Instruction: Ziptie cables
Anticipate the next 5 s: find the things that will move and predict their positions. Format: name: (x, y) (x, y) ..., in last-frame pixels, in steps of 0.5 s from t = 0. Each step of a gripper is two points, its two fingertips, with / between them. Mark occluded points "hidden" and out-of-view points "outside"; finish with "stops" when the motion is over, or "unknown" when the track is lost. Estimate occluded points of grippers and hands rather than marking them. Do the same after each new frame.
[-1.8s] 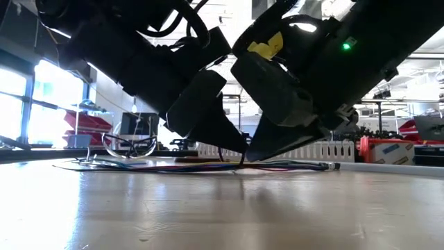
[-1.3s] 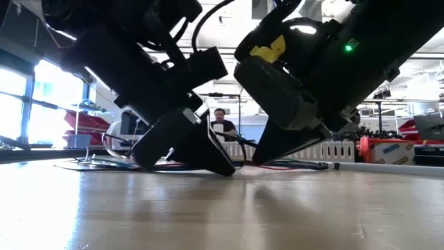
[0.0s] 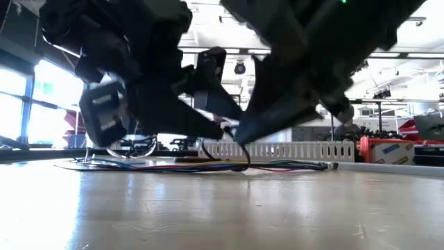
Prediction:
black zip tie: (226, 147) (231, 142) (234, 139) (229, 141) stops
robot's left gripper: (245, 121)/(227, 138) (251, 112)/(246, 118) (249, 114)/(248, 114) (247, 126)/(247, 126) (254, 120)/(254, 120) stops
robot's right gripper: (236, 141)/(236, 141) (244, 119)/(244, 119) (253, 118)/(253, 118) (286, 158)/(289, 150) (250, 105)/(259, 104) (252, 119)/(254, 118) (251, 131)/(253, 130) (250, 126)/(254, 124) (251, 124)/(253, 123) (284, 124)/(284, 124) (265, 92)/(269, 91)

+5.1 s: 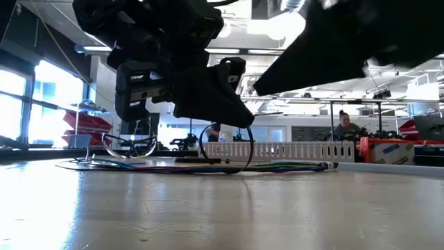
black zip tie: (230, 142) (230, 142) (229, 143) (228, 144) (232, 142) (232, 142) (232, 142) (232, 142) (236, 140) (251, 135) (253, 133)
robot's right gripper: (252, 93)/(259, 89) (248, 116)/(253, 109) (247, 124)/(252, 119) (249, 130)/(249, 130) (297, 131)/(297, 131) (313, 121)/(314, 121) (253, 121)/(261, 112) (253, 123)/(256, 120) (272, 119)/(272, 119) (424, 169)/(424, 169) (250, 89)/(257, 87)

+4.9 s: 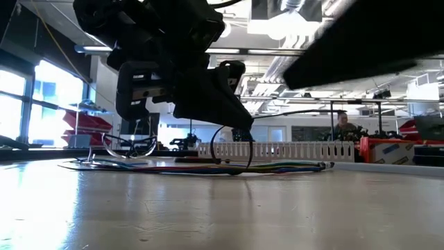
black zip tie: (253, 133) (253, 134) (256, 135) (288, 135) (295, 132) (295, 129) (295, 131) (291, 124) (280, 116) (268, 109) (271, 105)
multicoloured cable bundle: (204, 169) (204, 169) (203, 168) (204, 161) (205, 160) (205, 159) stops
robot's left gripper: (251, 125)/(251, 125) (251, 125)/(251, 125) (251, 126)/(251, 126) (249, 129)/(249, 129) (247, 131)/(247, 131) (249, 128)/(249, 128) (249, 128)/(249, 128) (249, 127)/(249, 127) (245, 133)/(245, 133) stops
robot's right gripper: (273, 84)/(277, 87) (253, 125)/(260, 119) (254, 125)/(255, 124) (417, 174)/(417, 174) outside (253, 100)/(262, 99) (248, 136)/(253, 131) (252, 126)/(252, 126) (333, 193)/(333, 193) (413, 215)/(404, 214) (197, 13)/(207, 26)

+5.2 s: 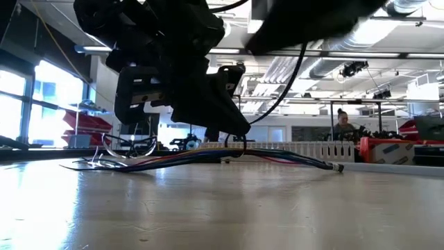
black zip tie: (276, 104) (275, 130) (274, 134) (286, 146) (302, 159) (315, 167) (329, 175) (339, 179) (334, 168) (329, 156) (326, 149)
multicoloured cable bundle: (206, 156) (205, 156) (205, 157) (204, 155) (203, 151) (209, 159) (214, 168) (218, 174) (213, 174) (209, 173) (207, 173)
robot's left gripper: (248, 132)/(248, 132) (248, 132)/(248, 132) (247, 133)/(247, 133) (247, 132)/(247, 133) (244, 137)/(244, 137) (243, 140)/(243, 140) (225, 157)/(225, 157) (146, 193)/(146, 193) (119, 131)/(119, 131) (159, 122)/(159, 122) (151, 125)/(151, 125)
robot's right gripper: (243, 55)/(251, 60) (247, 130)/(254, 128) (244, 138)/(250, 135) (248, 137)/(249, 137) (337, 191)/(337, 191) (406, 213)/(406, 213) outside/(422, 94) (336, 172)/(329, 155) (359, 187)/(331, 183) (277, 65)/(271, 69) (272, 132)/(275, 130)

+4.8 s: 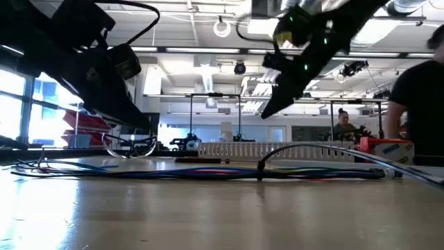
black zip tie: (326, 149) (326, 149) (326, 149) (326, 149) (326, 149) (326, 149) (326, 149) (325, 141) (324, 121) (323, 101) (285, 89)
multicoloured cable bundle: (207, 173) (207, 173) (207, 173) (207, 173) (207, 173) (207, 173) (207, 173) (205, 164) (201, 140) (198, 117) (193, 104)
white slotted cable duct: (276, 151) (276, 151) (272, 126) (248, 110) (218, 127) (207, 152) (210, 153) stops
robot's left gripper: (152, 128)/(152, 128) (162, 111)/(162, 111) (161, 98)/(161, 98) (150, 29)/(150, 29) (115, 65)/(115, 65) (104, 116)/(104, 116) (105, 104)/(105, 104) (113, 96)/(113, 96) (171, 94)/(169, 93) (217, 111)/(211, 118) (202, 109)/(195, 116)
robot's right gripper: (262, 116)/(264, 114) (285, 151)/(287, 149) (291, 139)/(291, 139) (268, 97)/(268, 97) (243, 136)/(243, 136) (247, 155)/(247, 155) (350, 108)/(334, 114) (403, 183)/(384, 179) (387, 159)/(384, 159) (353, 46)/(352, 46) (339, 40)/(339, 40)

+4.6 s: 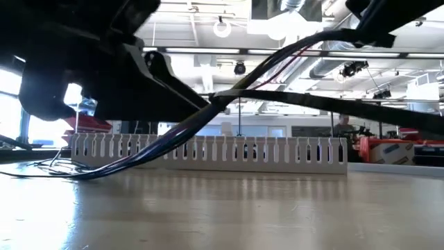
black zip tie: (319, 103) (276, 86) (234, 69) (224, 62) (265, 70) (305, 77) (327, 113) (332, 140) (300, 115) (302, 80) (299, 70)
multicoloured cable bundle: (198, 119) (191, 100) (185, 81) (182, 66) (185, 59) (189, 52) (189, 73) (190, 107) (194, 144) (194, 157) (197, 160)
white slotted cable duct: (210, 153) (213, 153) (216, 153) (217, 153) (212, 153) (208, 154) (205, 154) (205, 154) (204, 154) (198, 154) (198, 154)
robot's left gripper: (210, 108)/(204, 116) (206, 117)/(202, 124) (228, 140)/(231, 152) (184, 159)/(184, 160) (140, 76)/(140, 75) (84, 51)/(84, 51) (61, 126)/(61, 126) (62, 147)/(62, 147) (45, 156)/(37, 157) (61, 108)/(54, 108) (63, 79)/(54, 77)
robot's right gripper: (355, 43)/(354, 44) (337, 29)/(336, 29) outside outside outside outside (336, 40)/(336, 40) (346, 89)/(346, 89) (364, 125)/(364, 125) (362, 151)/(361, 150) (393, 160)/(384, 156)

